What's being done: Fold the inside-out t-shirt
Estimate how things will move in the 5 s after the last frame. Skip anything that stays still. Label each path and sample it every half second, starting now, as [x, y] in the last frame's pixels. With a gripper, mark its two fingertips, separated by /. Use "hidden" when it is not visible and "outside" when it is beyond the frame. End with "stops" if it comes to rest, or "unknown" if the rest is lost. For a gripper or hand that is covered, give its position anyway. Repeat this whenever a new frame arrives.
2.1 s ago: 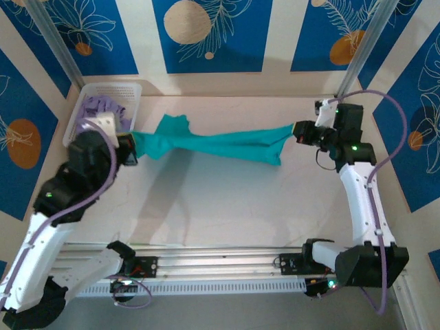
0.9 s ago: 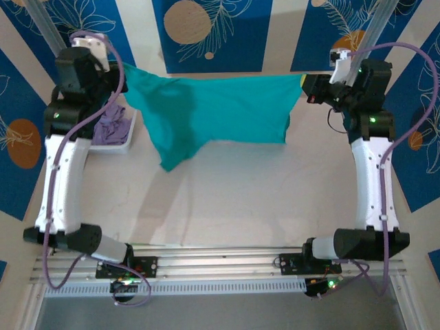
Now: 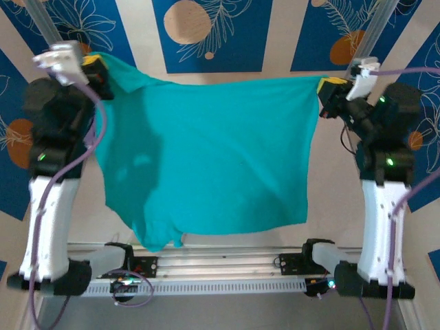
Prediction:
teal t-shirt: [205, 157] [209, 160] [212, 162] [212, 162] [212, 162] [212, 162] [212, 162] [212, 162] [211, 162] [212, 155] [212, 148]
robot's left gripper: [98, 56]/[98, 56] [161, 92]/[169, 91] [163, 121]/[175, 116] [179, 172]/[191, 169] [178, 178]/[191, 175] [176, 182]/[189, 179] [164, 210]/[179, 208] [160, 229]/[170, 227] [164, 228]/[164, 228] [159, 194]/[159, 194] [156, 165]/[156, 165]
robot's right gripper: [323, 79]/[323, 79] [282, 95]/[288, 96] [280, 133]/[289, 135] [291, 183]/[300, 188] [291, 188]/[300, 194] [291, 193]/[297, 196] [294, 189]/[294, 189] [291, 187]/[291, 187] [291, 188]/[291, 188] [293, 177]/[293, 178] [289, 163]/[290, 163]

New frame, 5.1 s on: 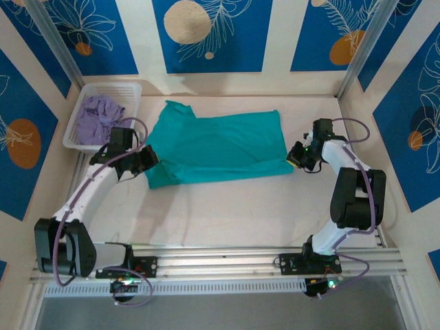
teal t-shirt: [212, 146] [212, 145] [212, 144] [212, 144] [219, 154] [225, 164] [225, 164] [225, 164] [225, 164] [223, 168] [221, 173]
robot's left gripper: [156, 160]/[156, 160] [155, 149]/[155, 149] [153, 139]/[161, 133] [163, 158]/[172, 153] [166, 179]/[176, 175] [166, 187]/[175, 183] [167, 197]/[174, 194] [167, 196]/[174, 193] [166, 195]/[174, 191] [175, 179]/[185, 175] [176, 191]/[186, 187]
robot's right gripper: [288, 160]/[289, 161] [285, 151]/[286, 152] [282, 141]/[288, 145] [271, 156]/[278, 158] [282, 174]/[289, 175] [235, 165]/[244, 161] [185, 173]/[193, 165] [199, 162]/[201, 160] [227, 155]/[236, 154] [274, 164]/[289, 171] [281, 184]/[292, 194]

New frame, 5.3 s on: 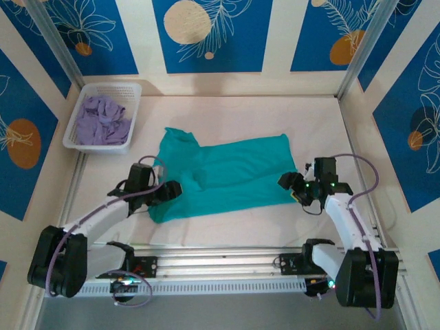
robot's left gripper: [168, 195]/[181, 190] [168, 154]/[180, 148] [170, 151]/[183, 145] [169, 145]/[181, 139] [163, 130]/[176, 125] [166, 130]/[175, 127] [171, 126]/[172, 126] [172, 124]/[172, 124] [166, 119]/[166, 119] [163, 135]/[163, 135] [162, 162]/[162, 162]
robot's right gripper: [280, 183]/[291, 193] [281, 132]/[293, 138] [281, 134]/[289, 137] [281, 137]/[285, 138] [283, 136]/[283, 136] [282, 136]/[282, 136] [282, 136]/[282, 136] [283, 135]/[283, 135] [288, 127]/[288, 127] [293, 135]/[293, 135] [296, 148]/[296, 149]

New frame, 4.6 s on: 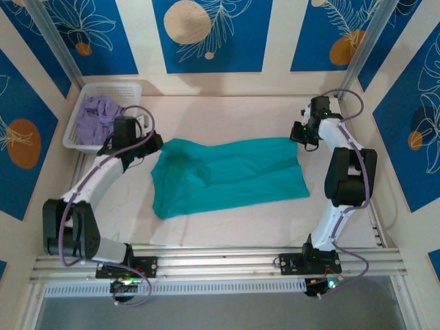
teal t-shirt: [225, 176] [226, 179] [227, 183] stops
robot's left gripper: [161, 140]/[161, 140] [163, 168]/[163, 168] [164, 195]/[170, 192] [170, 182]/[179, 177] [172, 173]/[181, 167] [171, 174]/[179, 169] stops
robot's right gripper: [294, 138]/[294, 138] [297, 150]/[297, 150] [299, 159]/[309, 163] [221, 162]/[232, 160] [188, 175]/[195, 172] [209, 199]/[212, 197] [194, 202]/[203, 196] [196, 189]/[201, 187] [207, 197]/[207, 197] [205, 200]/[209, 197] [201, 193]/[205, 191]

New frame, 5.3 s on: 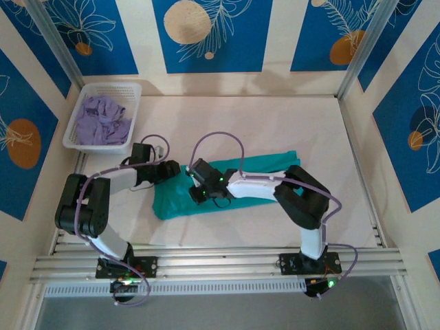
teal t-shirt: [228, 185] [228, 185] [228, 185] [229, 185] [229, 183] [201, 177] [165, 169] [174, 171] [180, 174] stops
robot's left gripper: [169, 175]/[179, 170] [154, 168]/[171, 162] [156, 192]/[174, 187] [171, 188]/[184, 186] [180, 186]/[180, 186] [153, 159]/[153, 159] [130, 141]/[130, 141] [196, 156]/[204, 162] [176, 159]/[193, 163] [160, 163]/[176, 162] [161, 166]/[177, 165]
robot's right gripper: [193, 194]/[195, 193] [192, 202]/[203, 195] [199, 192]/[212, 186] [202, 194]/[214, 188] [204, 194]/[216, 188] [227, 181]/[240, 177] [241, 178]/[254, 176] [243, 179]/[257, 177] [236, 183]/[249, 181] [209, 188]/[214, 188] [209, 191]/[209, 191]

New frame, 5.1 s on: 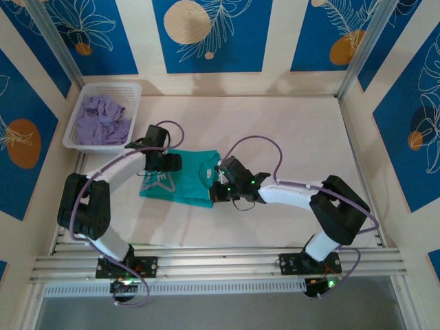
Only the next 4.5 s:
teal t-shirt: [181, 177] [182, 178] [182, 178] [187, 179] [212, 180] [212, 180] [212, 180] [214, 178] [216, 175] [217, 172]
robot's left gripper: [161, 166]/[177, 165] [161, 163]/[177, 162] [155, 158]/[170, 156] [158, 178]/[173, 175] [194, 198]/[210, 200] [178, 153]/[194, 150] [187, 149]/[201, 147] [191, 150]/[200, 149] [201, 152]/[201, 152] [201, 138]/[202, 138]
robot's right gripper: [211, 194]/[211, 194] [211, 205]/[218, 204] [199, 208]/[205, 206] [214, 190]/[220, 190] [240, 153]/[249, 154] [235, 156]/[250, 159] [231, 155]/[244, 158] [227, 157]/[236, 159] [231, 158]/[232, 158] [234, 143]/[235, 143]

